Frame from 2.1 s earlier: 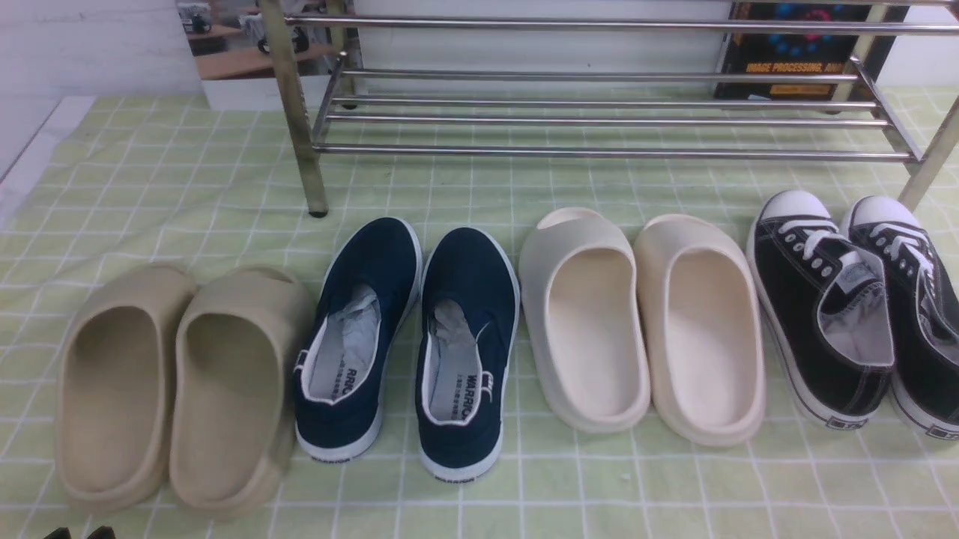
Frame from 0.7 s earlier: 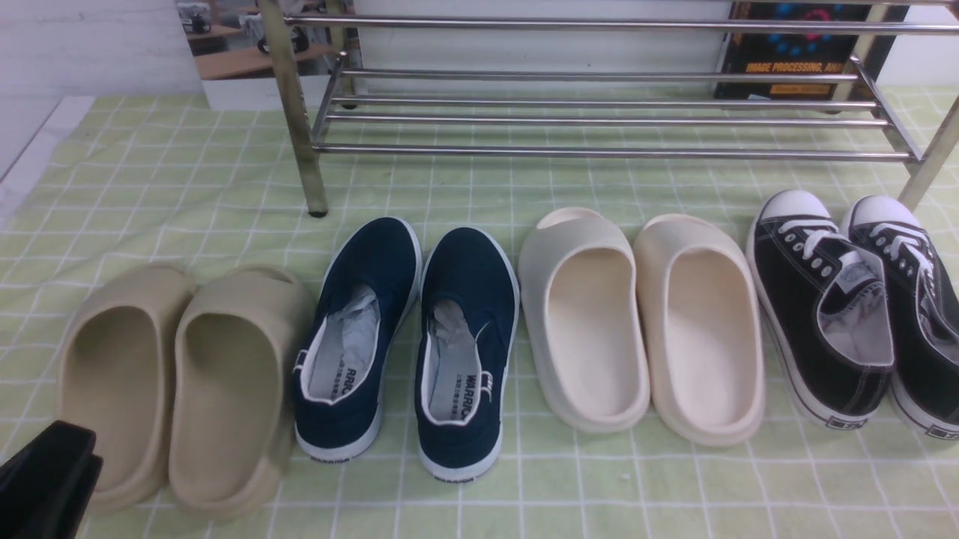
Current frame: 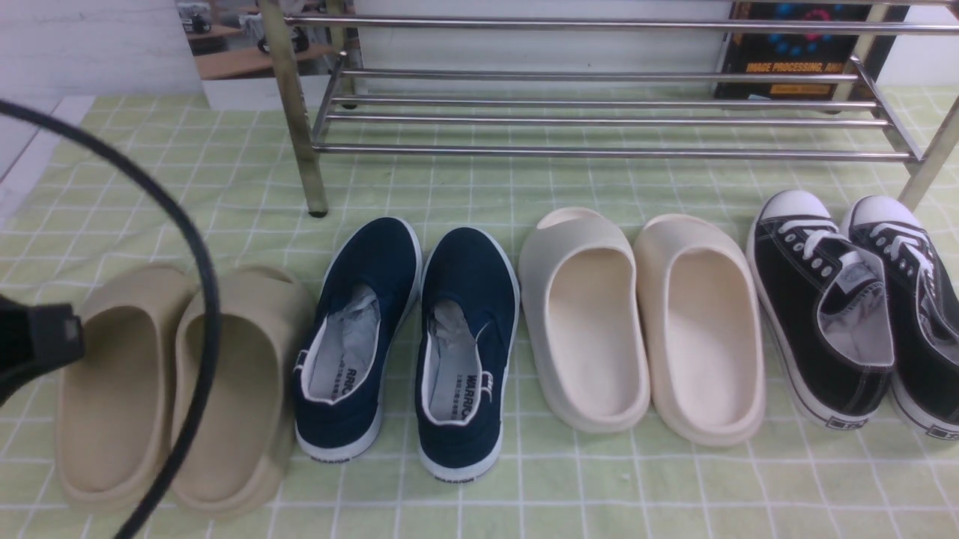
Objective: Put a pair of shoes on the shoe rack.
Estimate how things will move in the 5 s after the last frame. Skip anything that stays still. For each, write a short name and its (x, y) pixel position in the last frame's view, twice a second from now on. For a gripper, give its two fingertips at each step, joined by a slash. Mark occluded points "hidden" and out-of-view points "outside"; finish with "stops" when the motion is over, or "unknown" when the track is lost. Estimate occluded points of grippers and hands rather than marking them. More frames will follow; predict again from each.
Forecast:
navy slip-on shoe: (357, 338) (357, 338) (357, 338) (357, 338) (359, 320) (368, 231) (372, 159) (405, 120) (411, 103) (413, 110) (415, 115)
robot's left gripper: (80, 337)/(80, 337) (217, 333)/(217, 333) (304, 388)/(334, 390) (303, 388)/(346, 388) (318, 384)/(323, 384) (324, 242)/(330, 242) (340, 176)/(345, 175) (380, 143)/(384, 142) (388, 137)/(393, 135) (372, 94)/(400, 85) (379, 149)/(381, 148)

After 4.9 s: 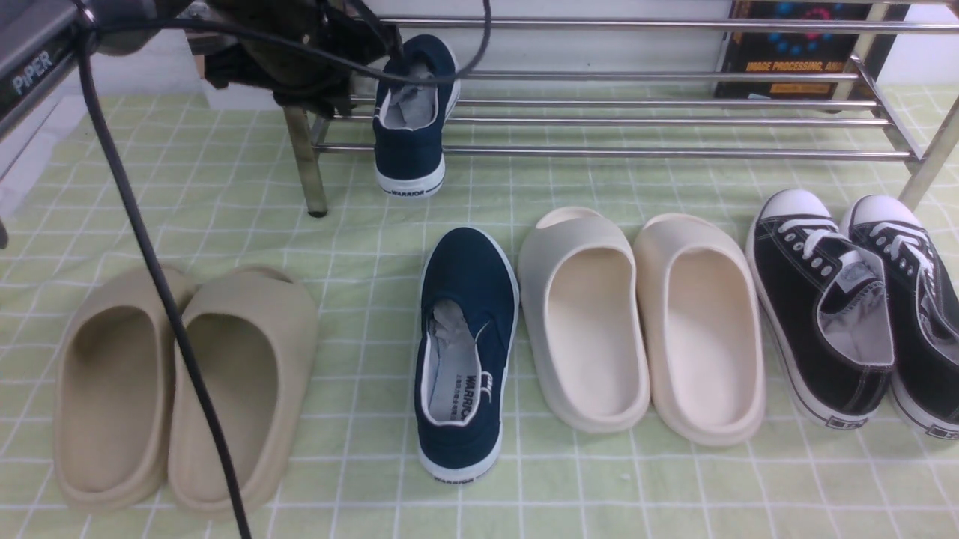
navy slip-on shoe: (465, 353) (465, 353) (465, 353) (465, 353) (465, 353) (465, 353) (465, 353) (466, 353) (481, 282) (484, 183) (484, 119)
robot's left gripper: (355, 112)/(367, 109) (427, 199)/(427, 199) (429, 146)/(429, 146) (401, 144)/(424, 139) (313, 45)/(369, 40) (322, 286)/(384, 284) (409, 390)/(463, 389) (440, 410)/(446, 410) (445, 339)/(448, 339) (445, 193)/(448, 192) (481, 153)/(484, 152)

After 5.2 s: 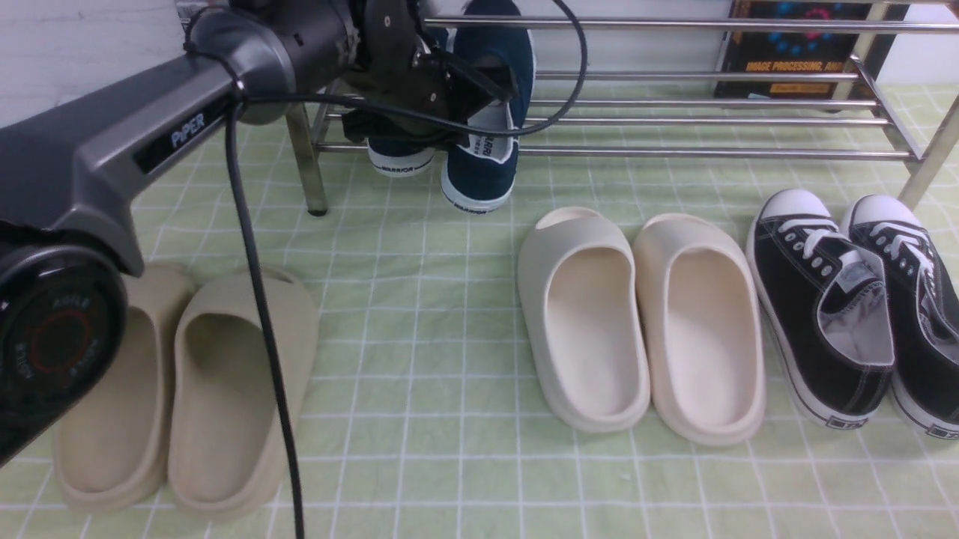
navy slip-on shoe: (487, 102) (485, 91) (482, 81) (481, 89) (479, 98) (479, 101) (483, 94) stops
robot's left gripper: (477, 135)/(479, 134) (485, 114)/(487, 113) (473, 106)/(477, 104) (464, 86)/(490, 74) (429, 26)/(446, 22) (429, 173)/(429, 173) (483, 159)/(483, 159) (486, 130)/(486, 130) (455, 132)/(486, 123) outside outside

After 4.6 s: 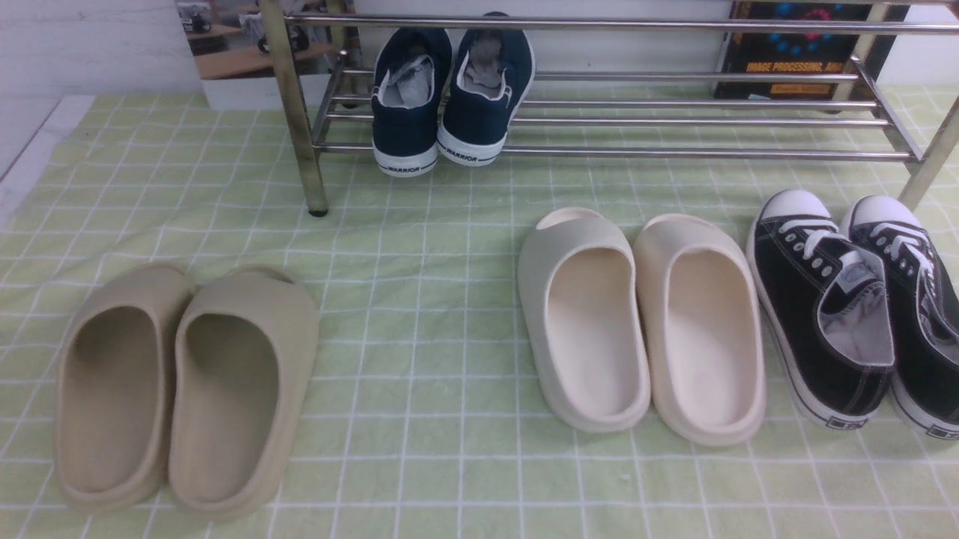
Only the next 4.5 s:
robot's left gripper: outside outside outside outside outside (33, 524)/(34, 524) outside stops

